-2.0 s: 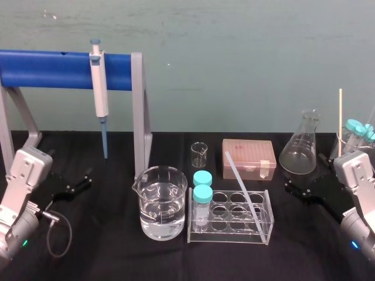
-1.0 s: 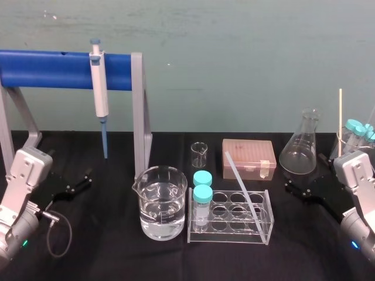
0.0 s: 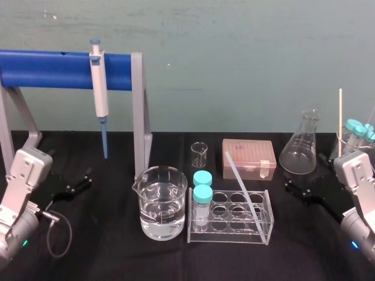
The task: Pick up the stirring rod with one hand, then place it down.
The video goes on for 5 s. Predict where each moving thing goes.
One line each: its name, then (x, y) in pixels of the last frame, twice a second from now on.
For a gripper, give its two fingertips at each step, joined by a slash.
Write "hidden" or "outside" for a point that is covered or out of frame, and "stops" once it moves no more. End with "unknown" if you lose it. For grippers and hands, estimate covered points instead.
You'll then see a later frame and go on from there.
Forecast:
translucent white stirring rod: (246, 196) (246, 196) (246, 196) (246, 196) (246, 196) (246, 196) (246, 196) (247, 196) (250, 190) (255, 179) (262, 143)
robot's right gripper: (285, 175)/(317, 159) (280, 170)/(311, 153) (255, 175)/(279, 158) (229, 189)/(251, 171) (222, 186)/(246, 166) (222, 185)/(246, 166) (226, 181)/(241, 169) (233, 177)/(237, 174) (235, 177)/(237, 175) (242, 160)/(245, 158) (256, 130)/(259, 129)

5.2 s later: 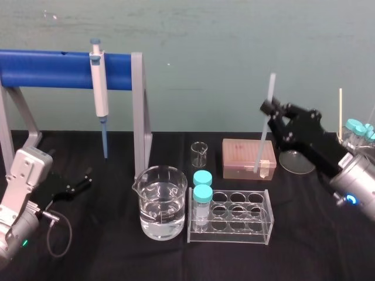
translucent white stirring rod: (265, 123) (273, 95) (273, 95) (271, 97) (270, 99) (269, 100) (269, 100) (269, 100) (267, 105) (267, 128) (270, 162)
robot's right gripper: (263, 106)/(265, 104) (271, 77)/(274, 75) (271, 78)/(274, 76) (269, 80)/(271, 78) (267, 81)/(269, 80) (265, 83)/(268, 81) (266, 83)/(268, 81) (266, 82)/(268, 81) (265, 85)/(268, 83) (263, 110)/(265, 108) (265, 148)/(267, 146)

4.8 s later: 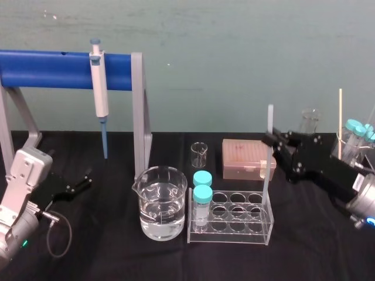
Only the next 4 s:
translucent white stirring rod: (269, 154) (267, 167) (261, 173) (258, 185) (255, 193) (251, 194) (247, 195) stops
robot's right gripper: (264, 137)/(266, 135) (264, 148)/(266, 146) (255, 157)/(256, 155) (250, 170)/(252, 169) (249, 175)/(251, 173) (246, 176)/(252, 170) (240, 180)/(255, 165) (283, 161)/(314, 153) (283, 180)/(313, 173)

